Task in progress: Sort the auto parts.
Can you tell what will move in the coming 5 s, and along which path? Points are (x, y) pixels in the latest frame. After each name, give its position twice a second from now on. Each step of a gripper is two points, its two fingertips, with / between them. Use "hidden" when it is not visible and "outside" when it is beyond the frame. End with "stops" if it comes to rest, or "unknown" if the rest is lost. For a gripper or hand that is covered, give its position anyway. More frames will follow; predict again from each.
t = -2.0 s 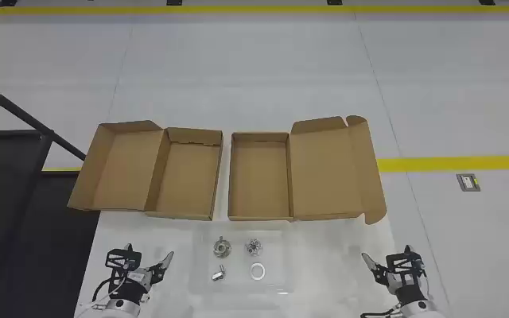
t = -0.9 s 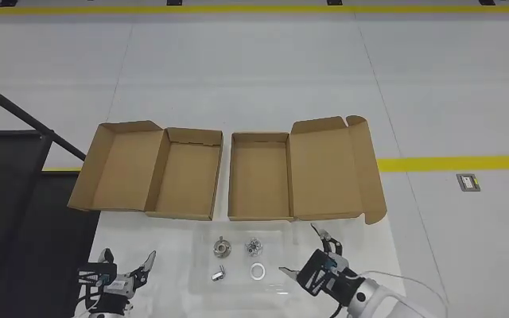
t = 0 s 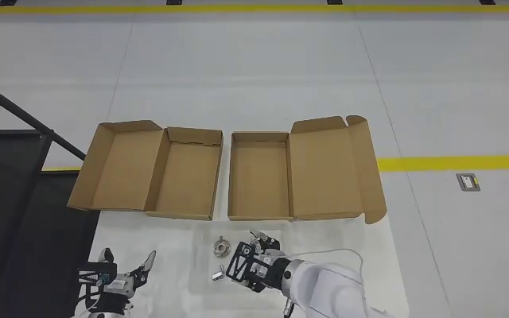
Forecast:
silver toothed round hub: (254, 247) (254, 247) (254, 247) hidden hidden hidden hidden hidden hidden (256, 178) (256, 178)
robot's right gripper: (234, 283)/(257, 229) (237, 279)/(259, 234) (241, 268)/(264, 232) (227, 244)/(238, 227) (223, 221)/(236, 203) (227, 182)/(242, 172) (250, 175)/(264, 169) (240, 184)/(274, 170) (222, 180)/(258, 161) (204, 208)/(234, 172) (248, 280)/(272, 234)

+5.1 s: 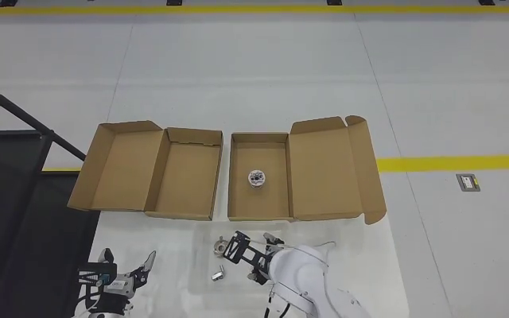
flat metal ring: hidden hidden (258, 271) hidden (243, 251) hidden hidden hidden (274, 196) stops
robot's left gripper: (107, 249)/(160, 253) (107, 249)/(160, 253) (107, 249)/(160, 253) (107, 249)/(160, 253) (107, 249)/(160, 253) (107, 249)/(160, 253) (107, 249)/(160, 253) (107, 249)/(160, 253) (107, 249)/(160, 253) (112, 238)/(166, 249) (153, 208)/(188, 254)
robot's right gripper: (249, 280)/(273, 234) (253, 277)/(274, 234) (258, 271)/(268, 249) (258, 269)/(263, 257) (255, 260)/(255, 260) (258, 202)/(259, 201) (269, 190)/(269, 190) (266, 198)/(281, 188) (256, 197)/(274, 184) (243, 252)/(262, 207) (271, 288)/(282, 225)

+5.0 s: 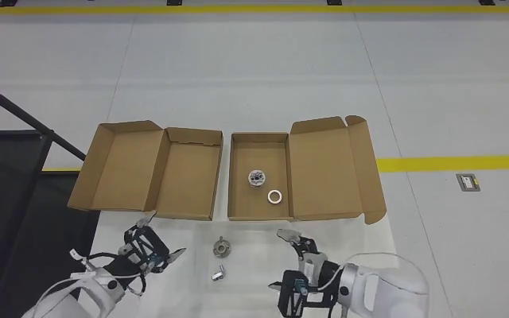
round metal flange: (222, 249) (222, 249) (222, 249) (222, 249) (222, 249) (222, 249) (222, 249) (222, 249) (223, 244) (217, 235) (194, 221)
robot's left gripper: (153, 208)/(188, 254) (158, 209)/(190, 256) (197, 223)/(204, 278) (223, 224)/(220, 279) (225, 238)/(220, 291) (220, 236)/(219, 268) (222, 239)/(221, 262) (224, 241)/(222, 260) (231, 244)/(231, 250) (206, 222)/(207, 229) (188, 211)/(190, 218)
robot's right gripper: (271, 288)/(282, 225) (278, 286)/(291, 224) (308, 275)/(325, 215) (333, 287)/(351, 227) stops

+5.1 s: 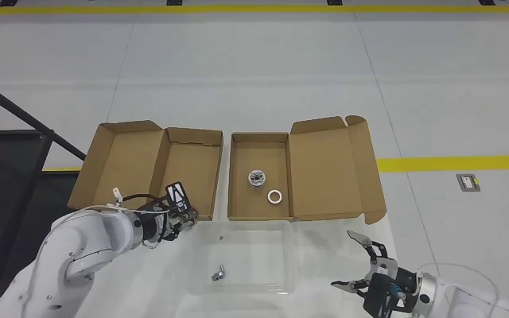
round metal flange: (189, 218) (176, 190) (180, 181) stops
robot's left gripper: (189, 212)/(191, 219) (175, 184)/(179, 188) (184, 180)/(188, 183) (168, 160)/(192, 181) (182, 158)/(195, 197) (211, 207)/(204, 264) (212, 215)/(200, 272) (220, 229)/(217, 287) (218, 237)/(220, 294) (212, 247)/(225, 294) (216, 257)/(225, 288)

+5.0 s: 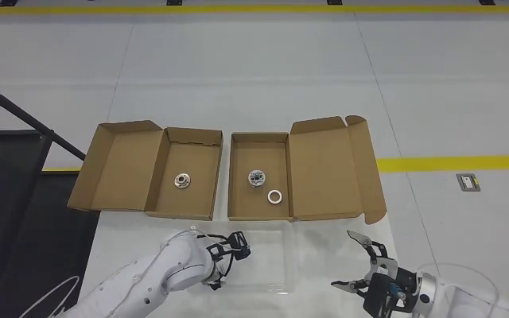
metal elbow fitting: (219, 273) (219, 274) (219, 275) (219, 274) (217, 265) (209, 234) (194, 217) (188, 190) (192, 183) stops
robot's left gripper: (216, 257)/(225, 288) (215, 266)/(222, 284) (213, 272)/(219, 285) (215, 274)/(219, 283) (219, 271)/(221, 274) (200, 233)/(203, 236) (196, 229)/(199, 231) (185, 188)/(188, 189) (196, 188)/(199, 189) (196, 186)/(199, 186) (185, 176)/(210, 183)

